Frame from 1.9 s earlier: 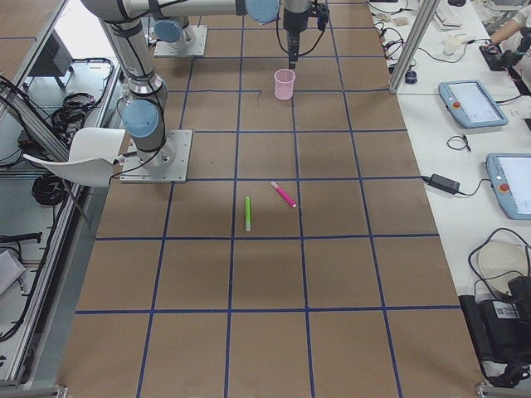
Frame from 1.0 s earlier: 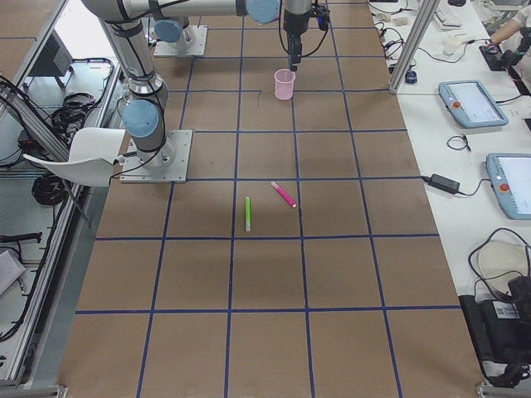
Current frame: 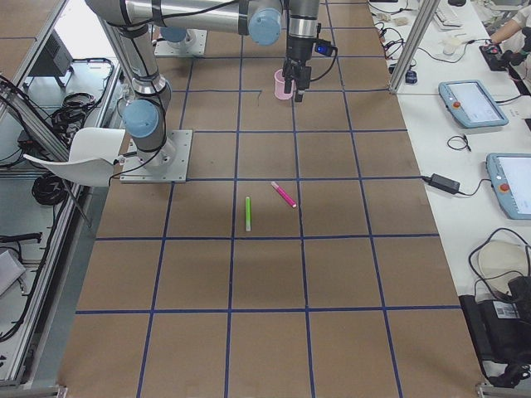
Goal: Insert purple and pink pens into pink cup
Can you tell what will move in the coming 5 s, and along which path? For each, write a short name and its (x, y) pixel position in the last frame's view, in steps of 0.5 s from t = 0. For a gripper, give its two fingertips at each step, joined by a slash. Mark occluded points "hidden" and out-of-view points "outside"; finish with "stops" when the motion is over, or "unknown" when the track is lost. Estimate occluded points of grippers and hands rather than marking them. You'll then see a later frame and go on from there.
pink pen: (284, 194) (284, 194) (284, 194) (284, 194) (284, 194) (284, 194) (284, 194) (286, 193) (289, 171) (294, 136) (298, 101)
robot's left gripper: outside outside outside outside/(286, 8) (278, 8)/(286, 16) (276, 14)/(284, 21) (276, 16)/(282, 22) (276, 19)/(279, 23) (278, 17)/(279, 19) (283, 3)/(284, 5) outside
robot's right gripper: (288, 96)/(298, 104) (287, 138)/(303, 152) (274, 168)/(298, 178) (267, 183)/(292, 183) (281, 195)/(303, 188) (278, 203)/(298, 196) (281, 203)/(293, 197) (285, 200)/(291, 198) (292, 188)/(297, 186) (302, 143)/(308, 141) (299, 107)/(304, 105)

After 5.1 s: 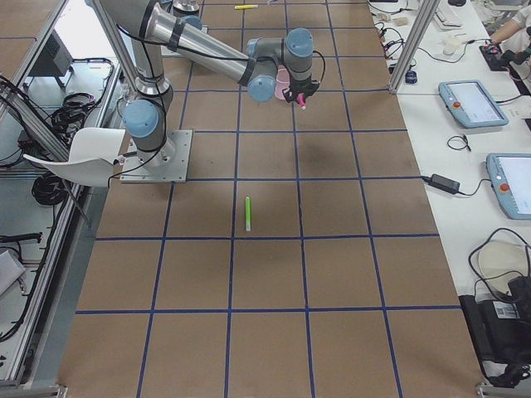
pink pen: (299, 97) (294, 84) (289, 73) (287, 77) (285, 81) (285, 82) stops
robot's left gripper: outside outside outside outside outside outside outside/(305, 0) (312, 14)/(313, 16) (305, 33)/(306, 35) (304, 46)/(305, 48) (302, 53)/(303, 55)
robot's right gripper: (298, 103)/(303, 102) (294, 83)/(299, 82) (291, 77)/(296, 76) (288, 75)/(293, 74) (287, 77)/(292, 75) (282, 75)/(301, 68) (287, 69)/(309, 64) (282, 67)/(306, 66) (281, 54)/(304, 57) (281, 46)/(294, 57) (283, 40)/(284, 55)

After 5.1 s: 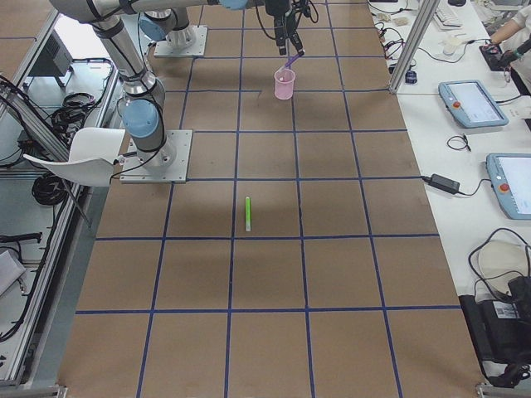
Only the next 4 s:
purple pen: (289, 63) (288, 70) (287, 77) stops
robot's left gripper: (301, 54)/(302, 55) (299, 61)/(300, 63) (298, 66)/(299, 69) (296, 60)/(301, 68) (302, 44)/(306, 55) (301, 19)/(303, 31) outside/(289, 10) outside outside

